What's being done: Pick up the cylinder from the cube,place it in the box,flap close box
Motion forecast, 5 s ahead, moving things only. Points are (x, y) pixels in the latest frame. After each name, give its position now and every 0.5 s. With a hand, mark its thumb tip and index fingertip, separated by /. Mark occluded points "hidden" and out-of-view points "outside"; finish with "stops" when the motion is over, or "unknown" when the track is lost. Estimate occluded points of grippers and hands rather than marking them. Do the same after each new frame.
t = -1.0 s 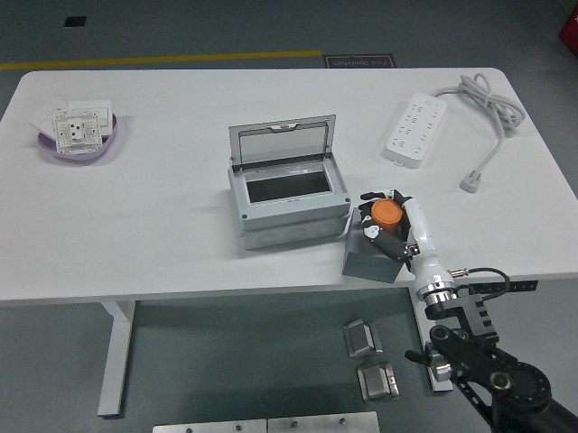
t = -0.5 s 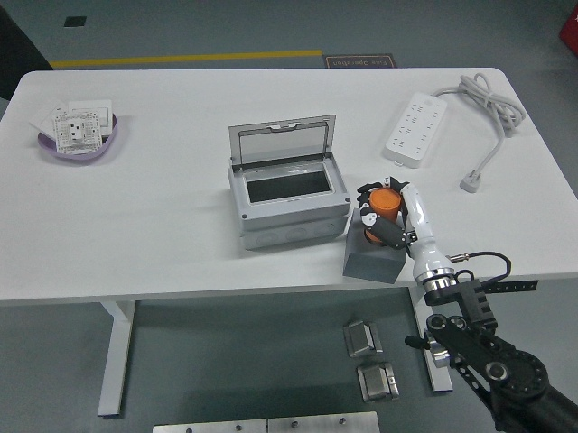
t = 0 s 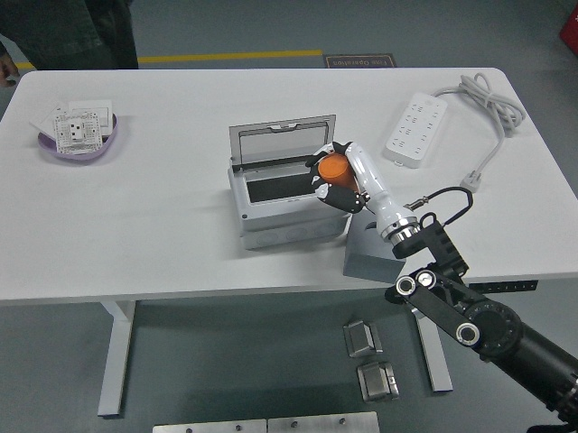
orange cylinder: (340, 177) (308, 167) (293, 179) (285, 180) (276, 189) stops
transparent hinged box lid: (283, 142) (283, 142) (283, 142) (283, 142) (283, 142) (283, 142) (282, 142) (281, 145) (284, 157) (288, 177) (289, 180)
white and black robot hand: (315, 179)/(307, 164) (284, 170)/(275, 161) (270, 185)/(259, 173) (267, 192)/(244, 169) (256, 207)/(250, 152) (265, 139)/(267, 77) (262, 109)/(270, 60) (275, 143)/(281, 106) (268, 166)/(268, 124) (275, 189)/(271, 146) (312, 175)/(313, 132)
human hand on the left: outside (81, 67)/(70, 71) (154, 34)/(153, 43) (154, 61)/(145, 68) (144, 65)/(137, 70) (146, 64)/(139, 70) (148, 64)/(141, 69) (148, 63)/(145, 69) (150, 59)/(147, 66) (141, 46)/(139, 54) (99, 32)/(100, 41)
human hand on the right: (2, 79)/(11, 86) (226, 69)/(238, 82) (257, 136)/(274, 147) (262, 124)/(275, 144) (264, 120)/(275, 144) (265, 120)/(276, 152) (265, 119)/(276, 152) (265, 120)/(276, 152) (265, 121)/(276, 149) (263, 128)/(275, 151) (257, 129)/(273, 147)

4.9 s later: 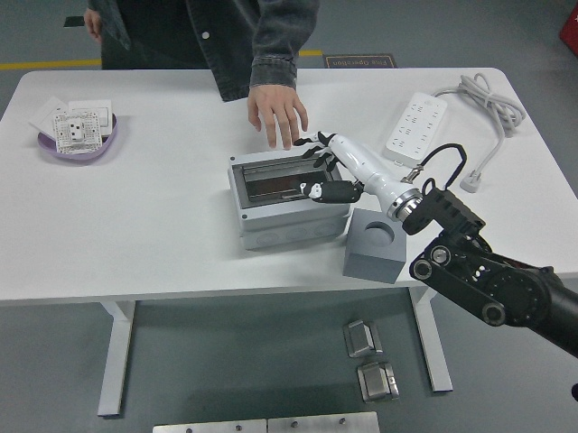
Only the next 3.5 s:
white and black robot hand: (297, 187)/(294, 143) (373, 126)/(391, 88) (481, 111)/(504, 83) (554, 102)/(574, 82) (566, 103)/(576, 86) outside outside outside

